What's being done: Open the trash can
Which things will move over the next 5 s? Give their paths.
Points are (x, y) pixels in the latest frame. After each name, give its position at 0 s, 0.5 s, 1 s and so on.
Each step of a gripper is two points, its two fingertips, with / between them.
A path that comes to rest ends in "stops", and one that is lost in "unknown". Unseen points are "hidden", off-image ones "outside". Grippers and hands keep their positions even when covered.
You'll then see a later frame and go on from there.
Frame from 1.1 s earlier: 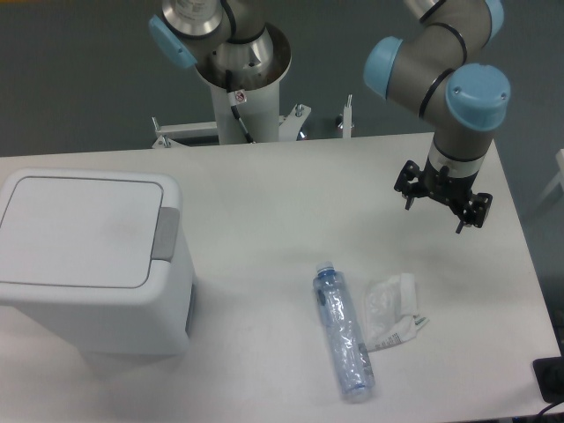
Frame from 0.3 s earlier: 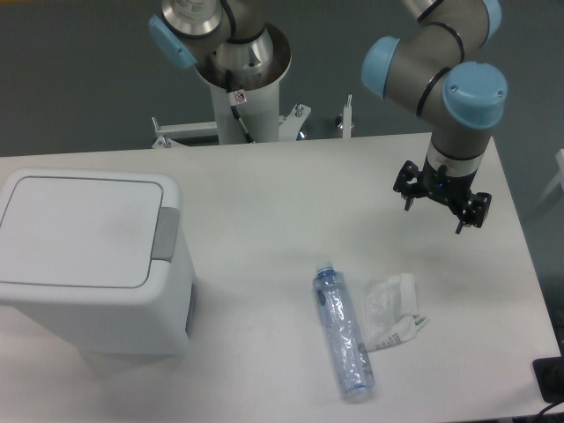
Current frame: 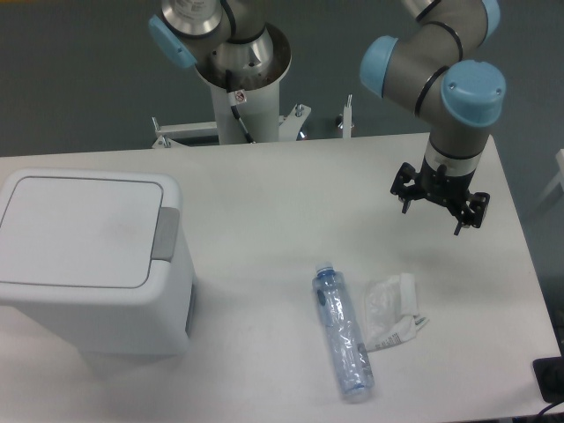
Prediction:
white trash can lid: (80, 231) (80, 231) (80, 231) (80, 231) (80, 231) (80, 231) (80, 231) (80, 231) (80, 231) (12, 207) (11, 208)
gripper: (455, 230)/(408, 210) (450, 239)/(400, 223) (417, 252)/(362, 242) (365, 267)/(305, 255) (291, 276)/(229, 256) (260, 262)/(198, 240) (246, 259)/(185, 236) (238, 260)/(176, 238) (234, 266)/(173, 246) stops

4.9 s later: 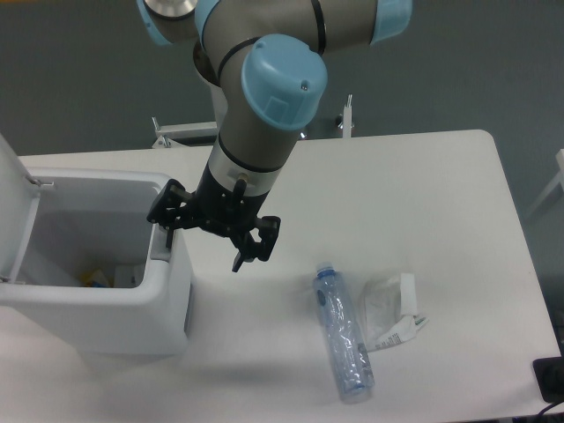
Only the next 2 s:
gripper: (234, 266)/(172, 245) (286, 266)/(222, 249) (369, 255)/(308, 237) (439, 249)/(383, 231) (491, 238)/(437, 222)

